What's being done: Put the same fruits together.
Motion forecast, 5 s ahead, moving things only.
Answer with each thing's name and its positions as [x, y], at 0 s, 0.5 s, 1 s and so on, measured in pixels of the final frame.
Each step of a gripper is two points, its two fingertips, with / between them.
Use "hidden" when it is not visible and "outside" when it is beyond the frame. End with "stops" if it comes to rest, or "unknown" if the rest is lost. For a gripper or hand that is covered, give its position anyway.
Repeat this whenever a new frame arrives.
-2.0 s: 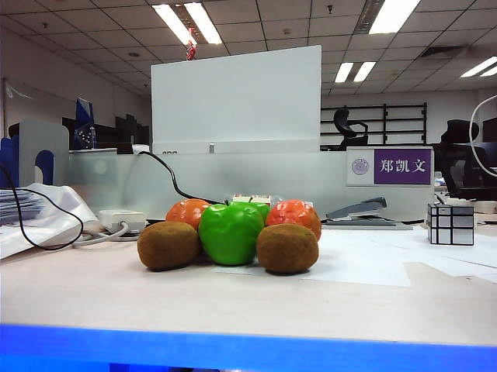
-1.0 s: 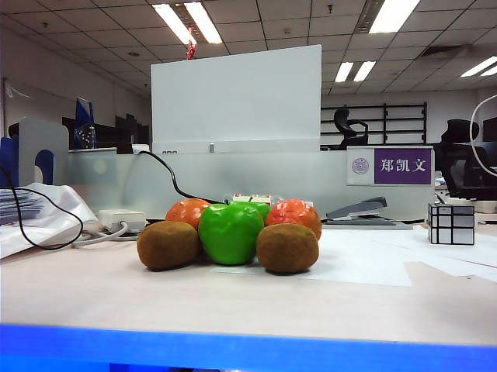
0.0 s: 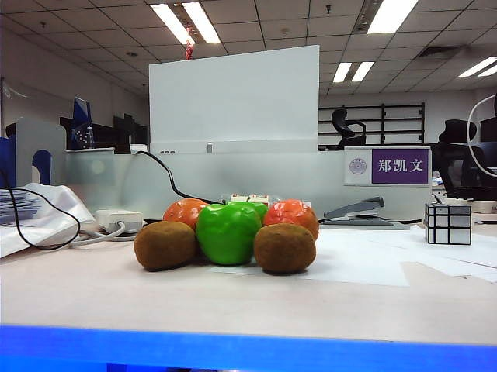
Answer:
brown kiwi: [287, 248] [287, 248] [287, 248] [287, 248] [287, 248] [288, 248] [291, 248] [290, 242] [282, 203] [170, 182] [113, 204]
robot's right gripper: outside [280, 163]/[321, 194] [259, 166]/[313, 186] [287, 200]/[340, 201] [257, 230]/[311, 231] [253, 235]/[308, 231] [262, 250]/[318, 241] [272, 240]/[302, 235] [271, 208]/[299, 206] [146, 160]/[179, 163] [90, 189]/[124, 185]

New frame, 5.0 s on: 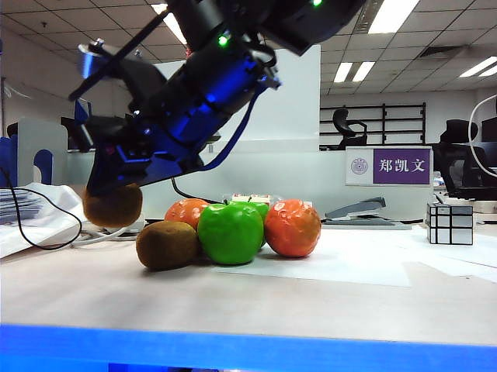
brown kiwi: [113, 204] [107, 247] [93, 247] [76, 247] [58, 246] [57, 246] [57, 246] [52, 246] [48, 249] [60, 226] [81, 205]
robot's right gripper: [90, 190]/[123, 185] [85, 240]/[114, 228] [105, 235]/[107, 234] [101, 229]/[104, 227] [31, 178]/[97, 166] outside/[66, 206] [1, 218]/[66, 205] [11, 253]/[76, 236] [22, 252]/[68, 240] [33, 243]/[78, 232] [52, 177]/[96, 172]

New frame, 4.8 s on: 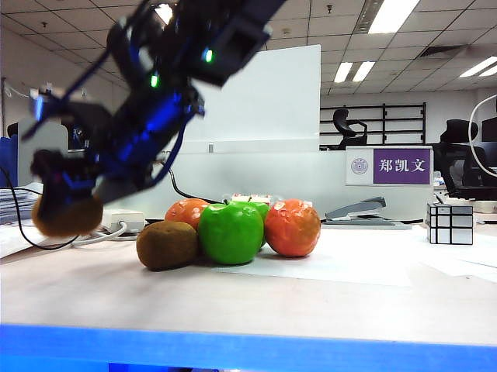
brown kiwi: [68, 212] [101, 196] [153, 228] [174, 219] [176, 244] [177, 254] [181, 254] stops
robot's right gripper: [42, 215]/[86, 207] [76, 198]/[117, 190] [123, 230]/[167, 220] [150, 222]/[192, 211] [152, 259]/[194, 245] [152, 260]/[194, 245] [139, 263]/[201, 243] [135, 210]/[197, 199] [253, 145]/[302, 139] [280, 155]/[328, 149] [280, 200]/[329, 196]

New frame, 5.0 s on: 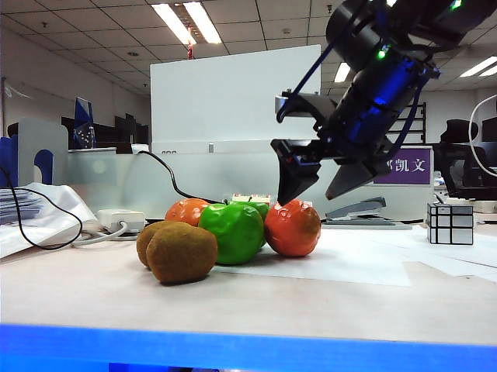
red-orange round fruit: [293, 228] [293, 228] [290, 228] [288, 229] [285, 229] [284, 220] [259, 143] [216, 145] [193, 163] [195, 183] [198, 193]
robot's right gripper: [279, 203]/[328, 198] [271, 214]/[319, 210] [266, 227]/[314, 223] [263, 227]/[311, 222] [265, 234]/[304, 230] [265, 230]/[304, 227] [241, 140]/[278, 144] [204, 146]/[238, 152] [177, 164]/[210, 168] [177, 183]/[209, 185] [182, 199]/[214, 199]

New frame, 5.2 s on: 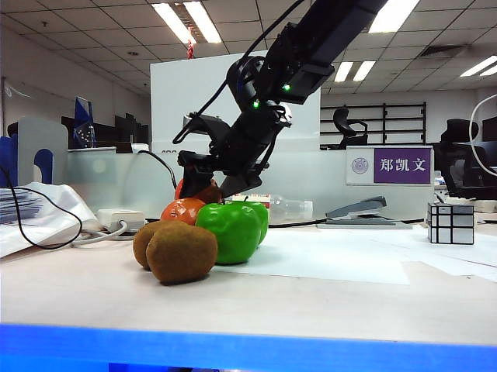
red-orange round fruit: [198, 195] [197, 195] [184, 182] [141, 178] [124, 196] [122, 215] [121, 224] stops
robot's right gripper: [182, 199]/[215, 199] [182, 203]/[215, 203] [171, 179]/[203, 182] [124, 176]/[159, 180] [109, 213]/[147, 209] [105, 222]/[143, 215] [104, 232]/[141, 221] [104, 233]/[142, 222] stops

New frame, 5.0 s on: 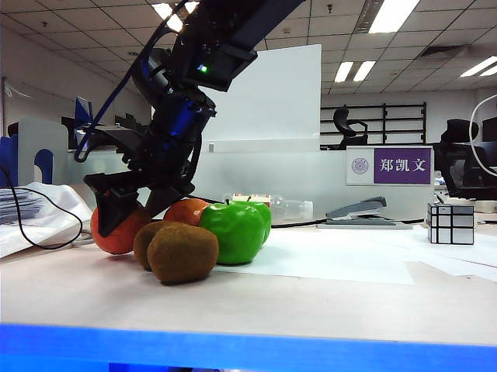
robot's right gripper: [101, 235]/[144, 221] [99, 236]/[145, 221] [102, 234]/[149, 218] [106, 203]/[152, 191] [124, 153]/[168, 145] [220, 58]/[232, 60] outside outside outside outside outside

